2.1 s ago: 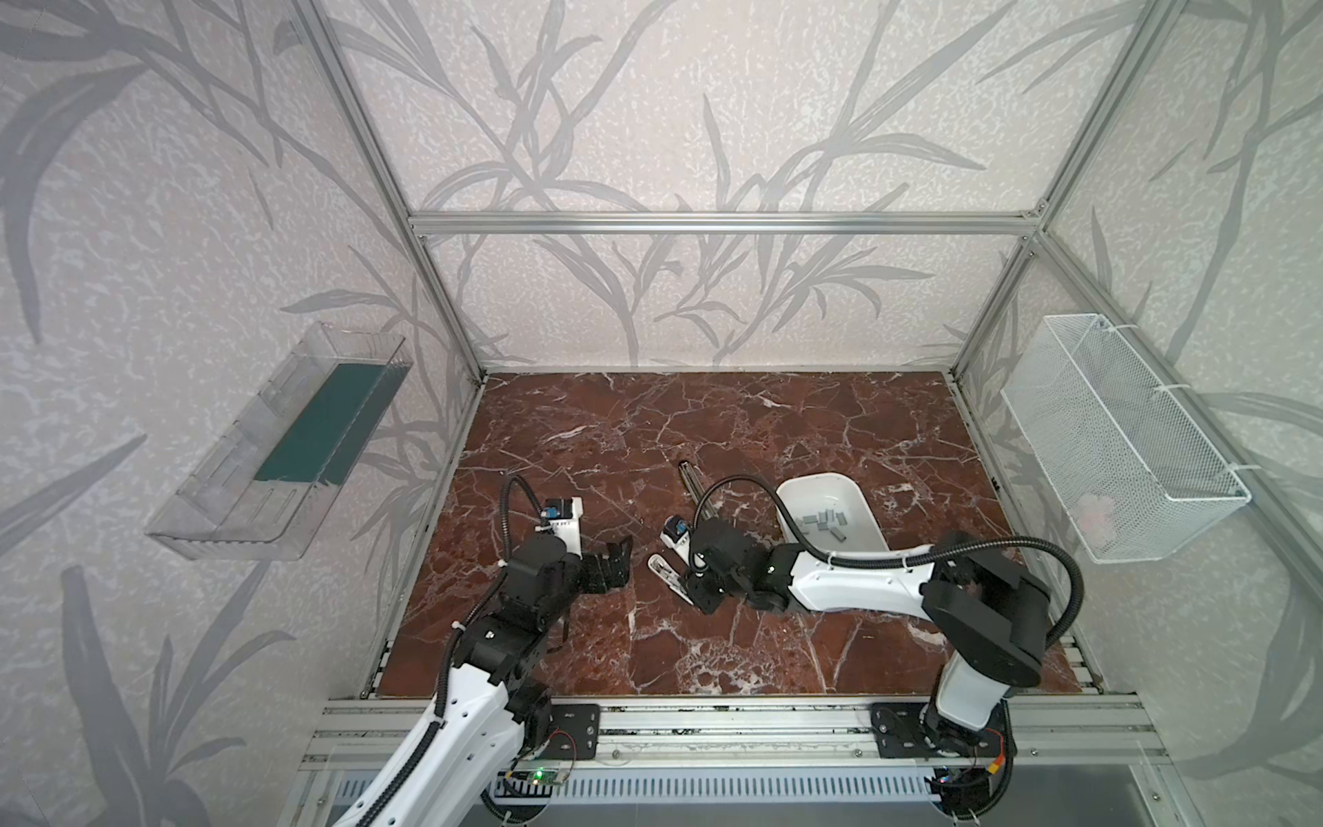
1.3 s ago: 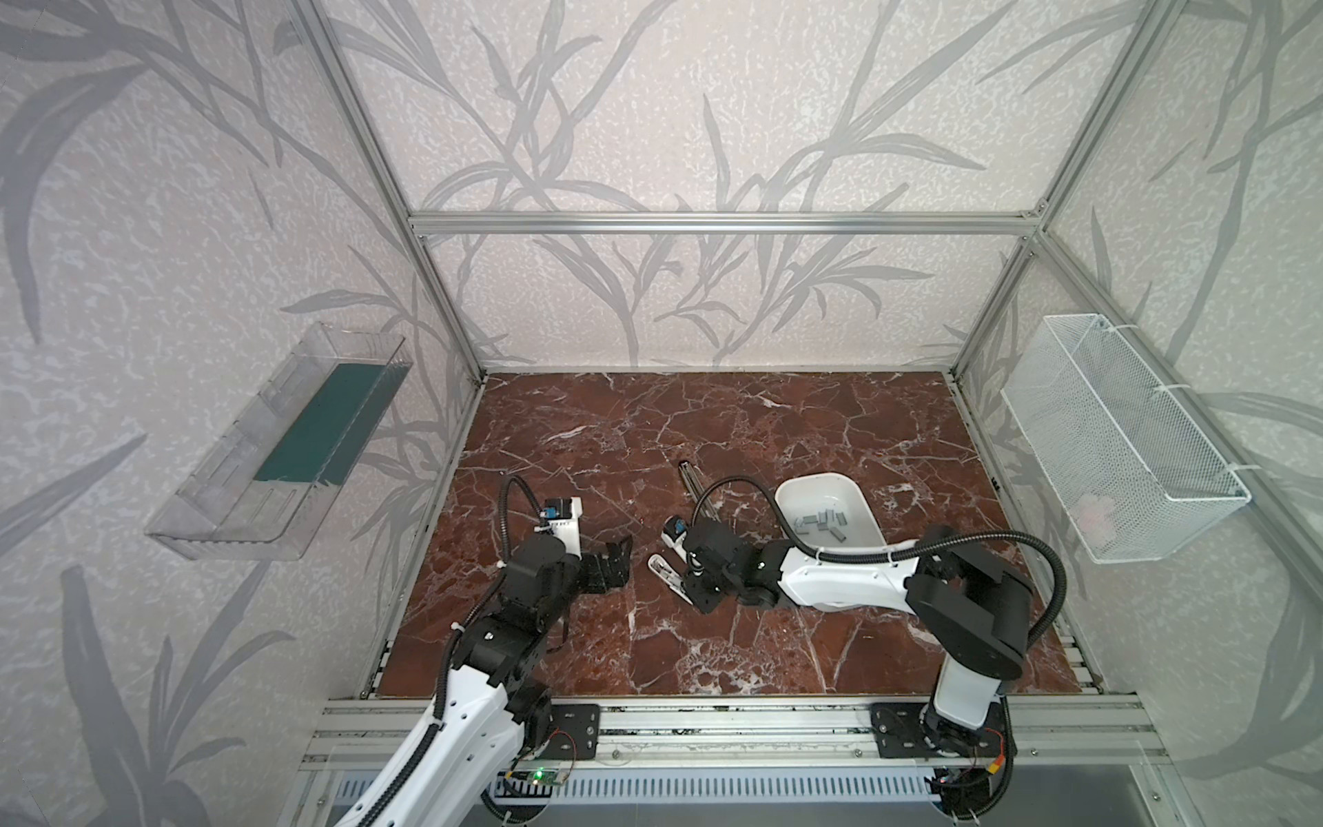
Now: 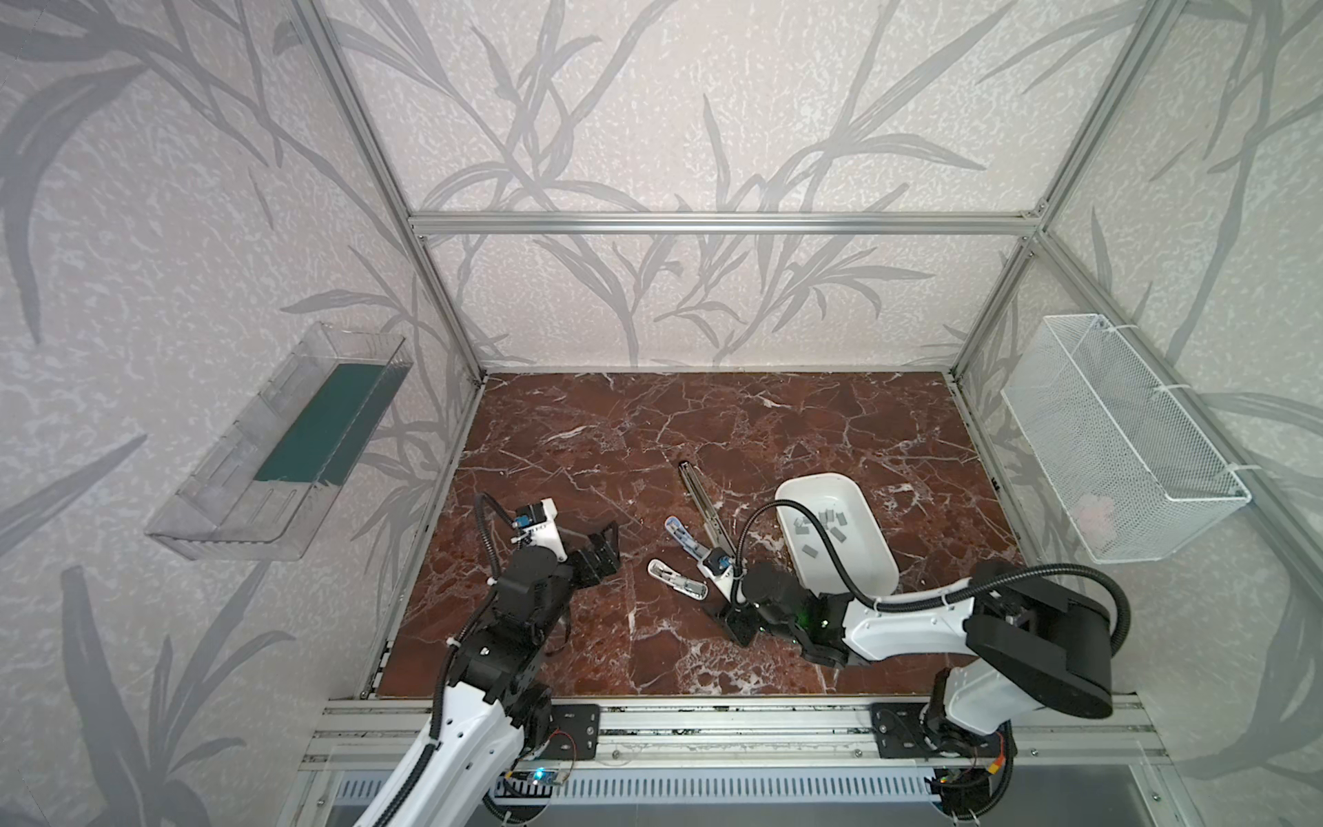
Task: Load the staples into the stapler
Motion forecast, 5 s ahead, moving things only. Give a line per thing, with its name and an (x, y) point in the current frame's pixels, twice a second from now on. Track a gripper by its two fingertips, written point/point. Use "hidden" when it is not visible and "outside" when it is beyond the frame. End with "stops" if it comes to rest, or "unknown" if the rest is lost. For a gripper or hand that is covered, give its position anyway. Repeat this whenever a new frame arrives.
robot's left gripper: (569, 538)/(615, 524) (595, 556)/(635, 542) (599, 556)/(639, 543) (603, 559)/(643, 547) (608, 556)/(649, 544) (610, 556)/(650, 545) (612, 554)/(652, 544) (620, 554)/(658, 544) (646, 556)/(675, 550) (669, 553)/(692, 556) (684, 560)/(698, 565)
robot's right gripper: (701, 606)/(719, 584) (678, 620)/(698, 586) (681, 619)/(699, 587) (679, 599)/(691, 582) (680, 592)/(687, 583) (681, 600)/(693, 584) (680, 602)/(691, 587) stops

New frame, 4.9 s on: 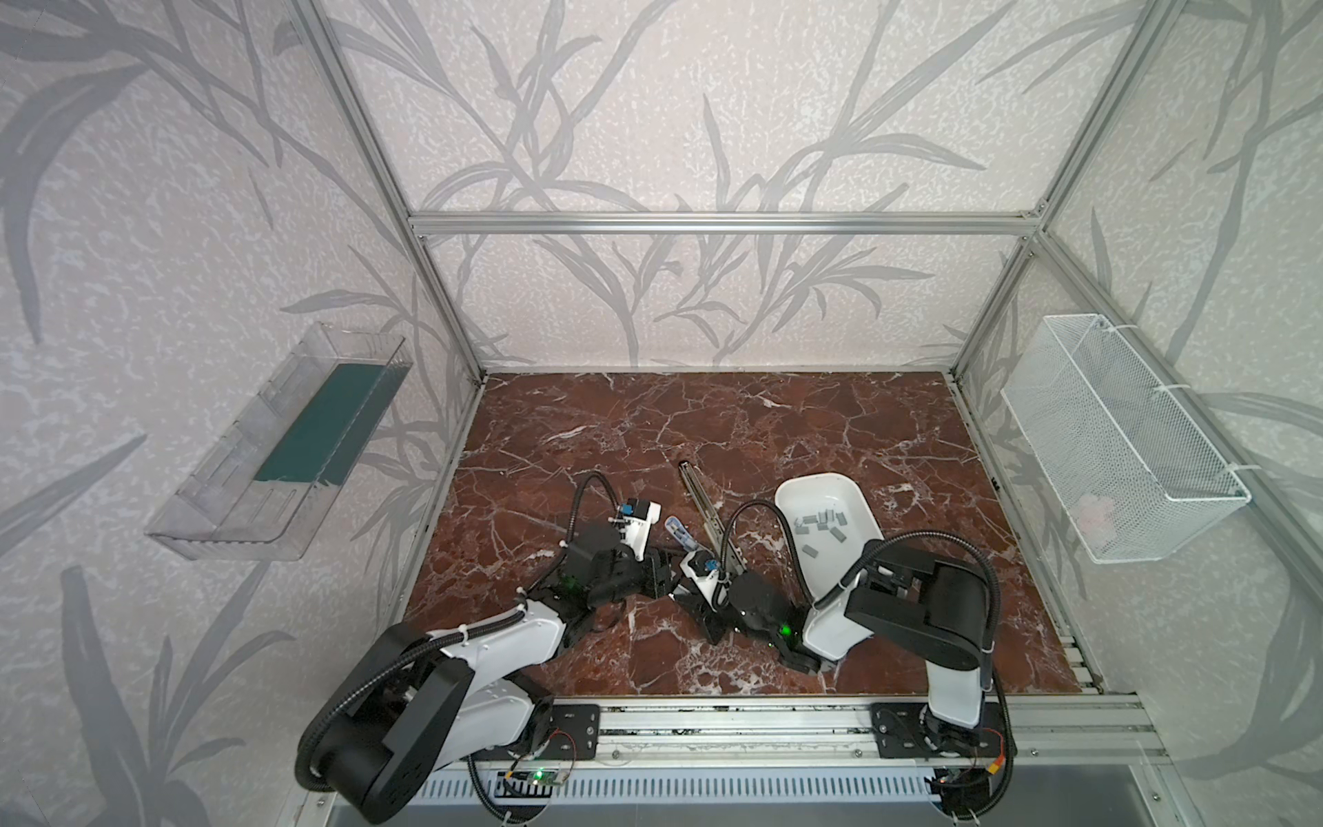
robot's left gripper: (680, 556)/(696, 561) (684, 570)/(695, 575) (683, 571)/(692, 576) (678, 571)/(688, 576) (679, 564)/(689, 570) (677, 566)/(688, 571) (676, 573)/(687, 580) (673, 571)/(684, 577) (671, 569)/(682, 575) (672, 569)/(682, 575) (650, 571)/(667, 577)

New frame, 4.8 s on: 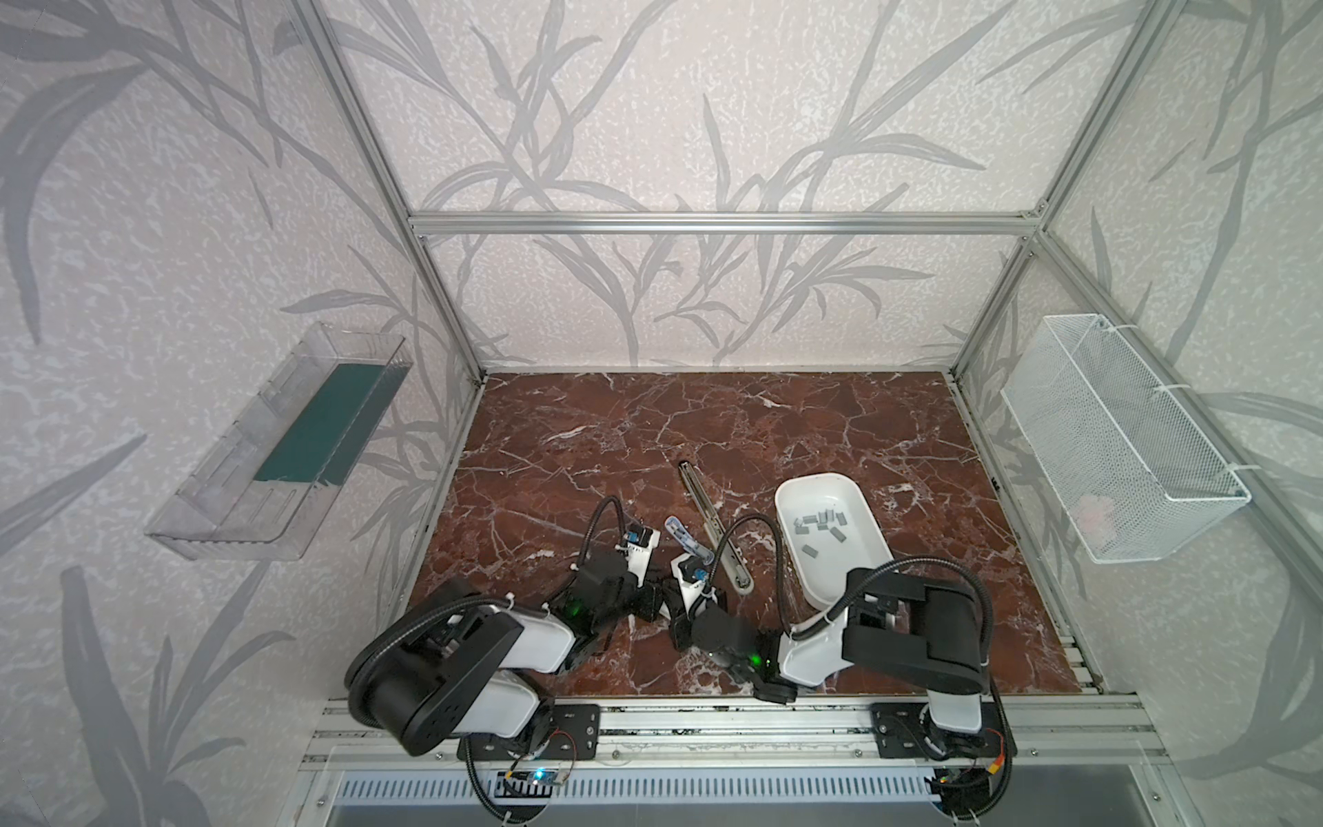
small white stapler: (666, 608) hidden hidden hidden hidden (628, 564) (628, 564) hidden hidden hidden hidden
robot's left gripper: (662, 571)/(676, 577) (624, 541)/(651, 545) (565, 543)/(612, 536) (547, 558)/(597, 547) (547, 558)/(597, 547) (547, 558)/(597, 547) (563, 544)/(612, 533) (612, 542)/(657, 541) stops
robot's right gripper: (662, 594)/(671, 588) (657, 603)/(673, 587) (674, 625)/(692, 602) (664, 604)/(674, 594) (624, 568)/(636, 561) (627, 577)/(655, 557) (683, 553)/(709, 536) (690, 561)/(713, 544) stops

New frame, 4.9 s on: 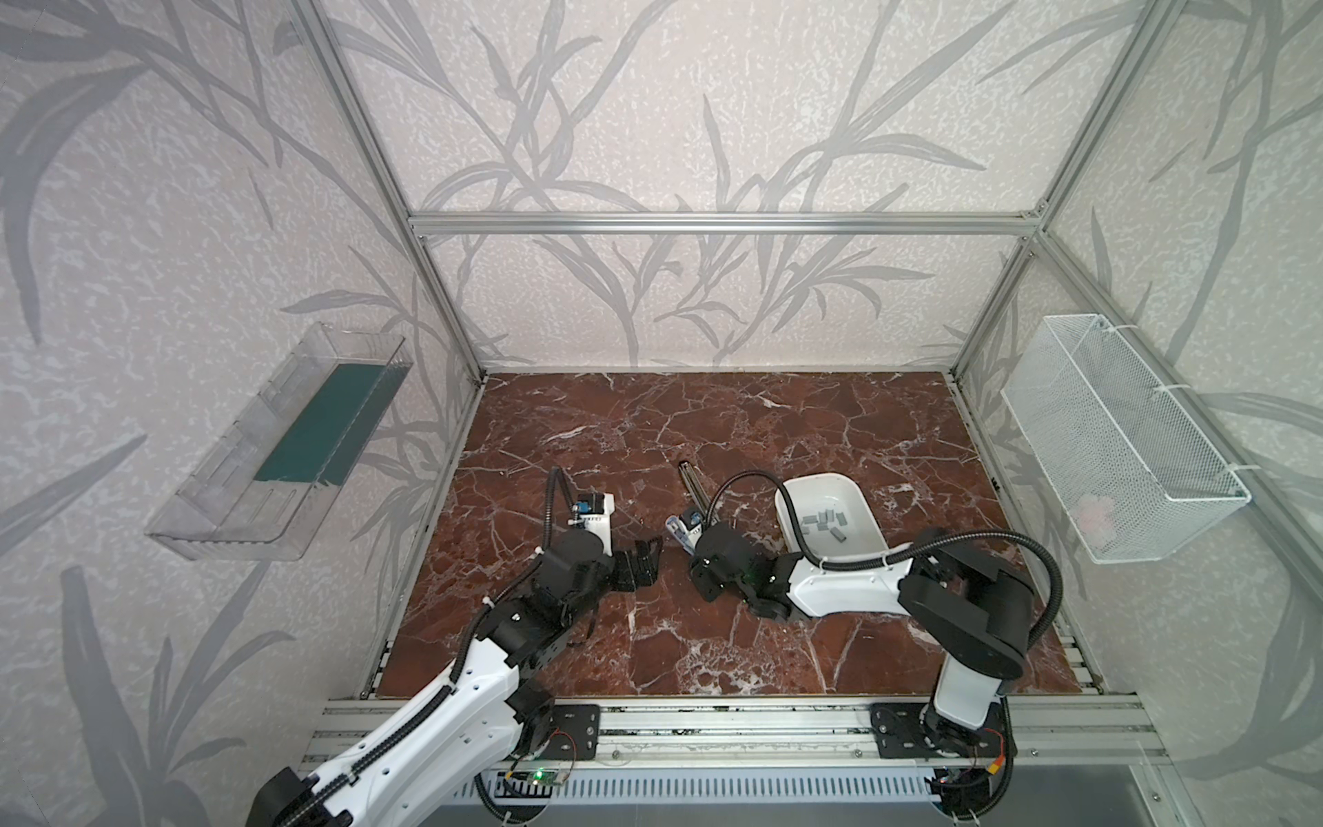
small blue stapler: (688, 540) (690, 540) (690, 540) (690, 538) (690, 538) (682, 545) (678, 558) (680, 562) stops
robot's left gripper: (616, 539)/(661, 539) (617, 538)/(661, 538) (617, 539)/(661, 539) (616, 538)/(661, 539) (612, 535)/(658, 536) (602, 537)/(648, 530) (622, 538)/(661, 529) (649, 536)/(674, 531) (680, 525)/(692, 525) (687, 544)/(696, 546) (681, 556)/(690, 559)
robot's right gripper: (689, 559)/(704, 547) (691, 552)/(704, 543) (688, 555)/(701, 544) (695, 554)/(712, 542) (694, 555)/(706, 547) (689, 560)/(695, 556) (680, 576)/(685, 571) (677, 577)/(683, 572) (674, 576)/(680, 571) (675, 575)/(681, 570) (684, 582)/(697, 571)

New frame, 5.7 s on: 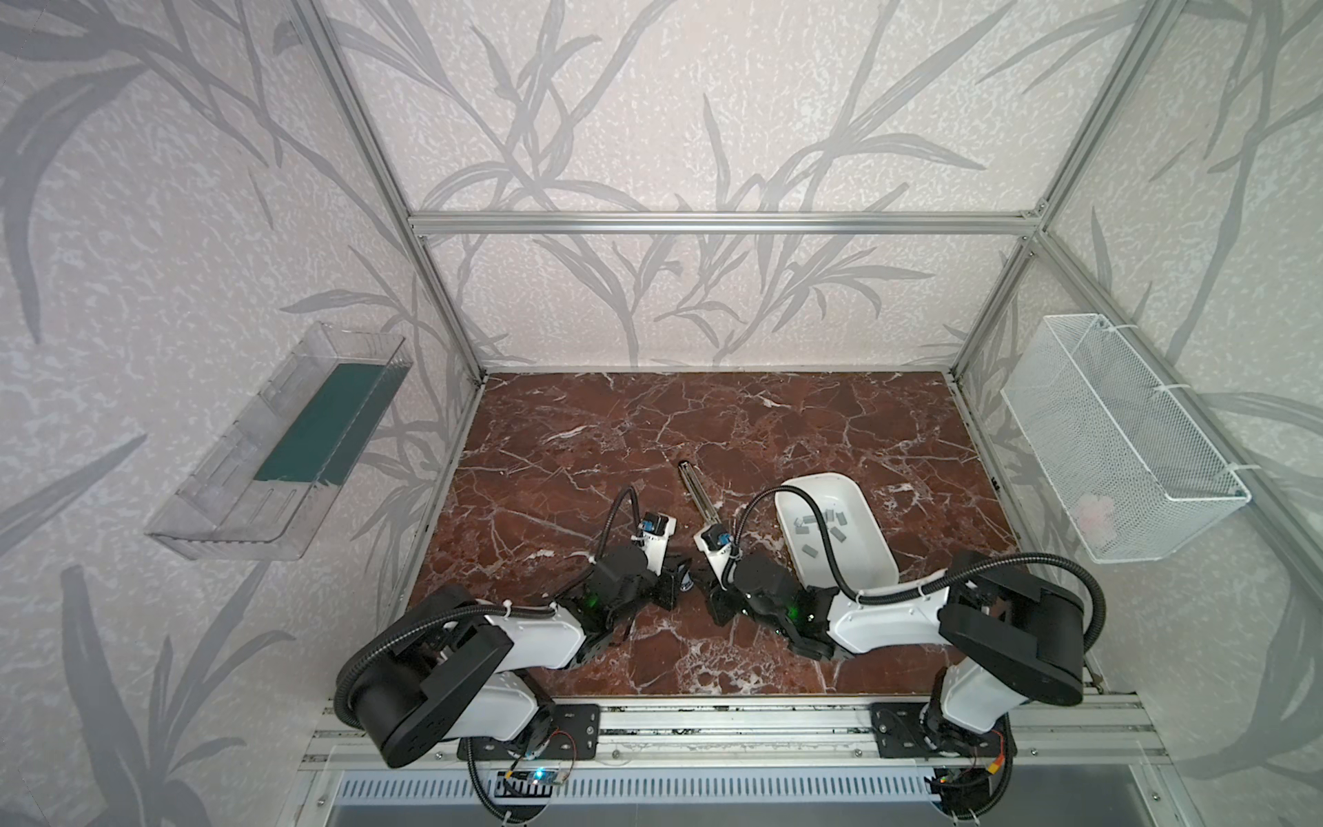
robot's left gripper: (681, 557)/(691, 562) (677, 554)/(684, 557) (673, 550)/(680, 552) (670, 545)/(677, 547) (664, 549)/(673, 552) (646, 515)/(679, 525) (643, 512)/(690, 523) (638, 514)/(686, 523) (635, 517)/(683, 523) (636, 517)/(681, 515) (661, 517)/(698, 504)
robot's right gripper: (690, 574)/(698, 567) (679, 572)/(685, 567) (673, 570)/(678, 566) (672, 567)/(675, 564) (668, 565)/(675, 560) (691, 548)/(707, 537) (744, 557)/(774, 544) (723, 567)/(751, 551) (727, 572)/(742, 563) stops

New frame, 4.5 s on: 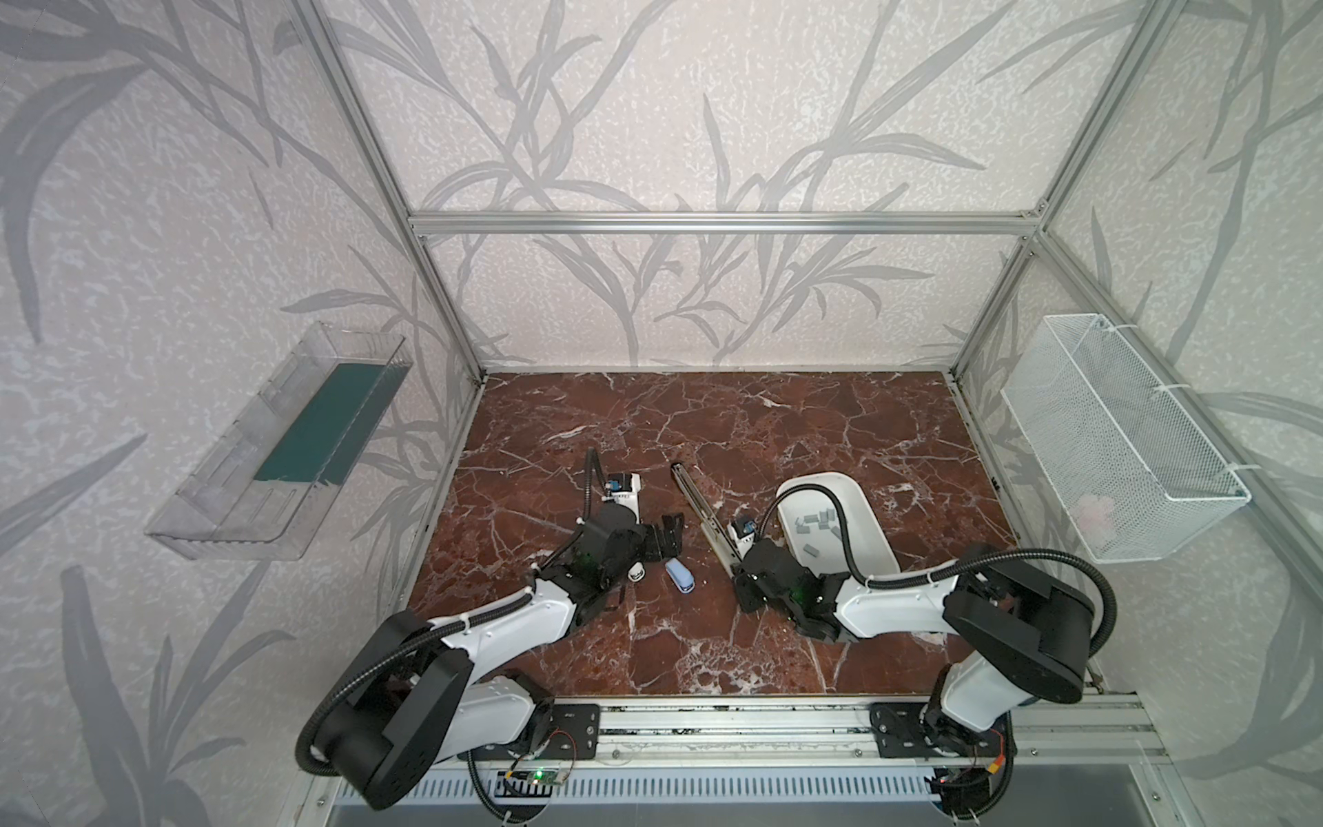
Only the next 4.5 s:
long beige stapler: (709, 525) (709, 527) (705, 529) (699, 531) (695, 533) (692, 535) (694, 542) (700, 557) (707, 566) (713, 572)
robot's left gripper: (635, 517)/(681, 516) (659, 516)/(697, 504) (669, 502)/(703, 487) (666, 479)/(692, 463) (667, 480)/(691, 466) (677, 473)/(700, 467) (683, 471)/(700, 471) (689, 490)/(709, 498) (688, 502)/(709, 515) (692, 510)/(717, 531)
robot's right gripper: (732, 569)/(739, 565) (729, 567)/(737, 564) (722, 568)/(729, 565) (714, 568)/(720, 565) (708, 568)/(714, 565) stops

